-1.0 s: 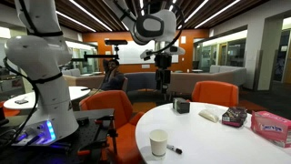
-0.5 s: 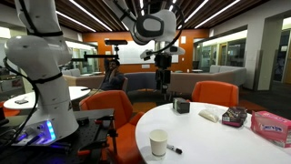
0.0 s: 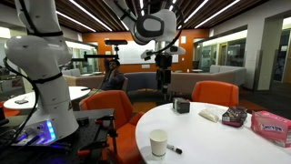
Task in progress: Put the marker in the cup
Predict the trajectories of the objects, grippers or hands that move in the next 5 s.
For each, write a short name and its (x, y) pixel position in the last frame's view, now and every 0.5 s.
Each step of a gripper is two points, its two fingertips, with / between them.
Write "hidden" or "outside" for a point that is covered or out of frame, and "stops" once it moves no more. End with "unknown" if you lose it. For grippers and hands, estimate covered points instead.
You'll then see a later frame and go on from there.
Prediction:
marker with black cap: (173, 148) (173, 148) (173, 148) (173, 148) (173, 148) (173, 148) (174, 147) (175, 146) (177, 144) (182, 138) (183, 132)
gripper: (165, 94)/(159, 90) (172, 104)/(171, 98) (179, 124)/(179, 116) (179, 138)/(181, 127) (173, 146)/(178, 135) (174, 152)/(179, 140) (175, 154)/(180, 143) (177, 153)/(179, 148) (184, 148)/(185, 145) (197, 138)/(198, 136) (193, 131)/(193, 129)

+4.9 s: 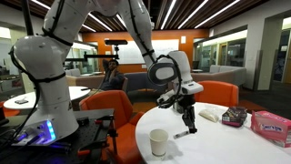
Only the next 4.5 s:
marker with black cap: (185, 133) (179, 126) (173, 119) (161, 122) (156, 126) (158, 127) (158, 132) (158, 140) (157, 144) (156, 144)
gripper: (193, 133)/(193, 131) (185, 125)/(187, 124) (180, 113)/(182, 112) (165, 115)/(167, 115) (160, 119)/(164, 119) (158, 120)/(162, 120) (161, 122)/(167, 122) (159, 119)/(174, 120) (169, 115)/(183, 112) (173, 108)/(181, 104)

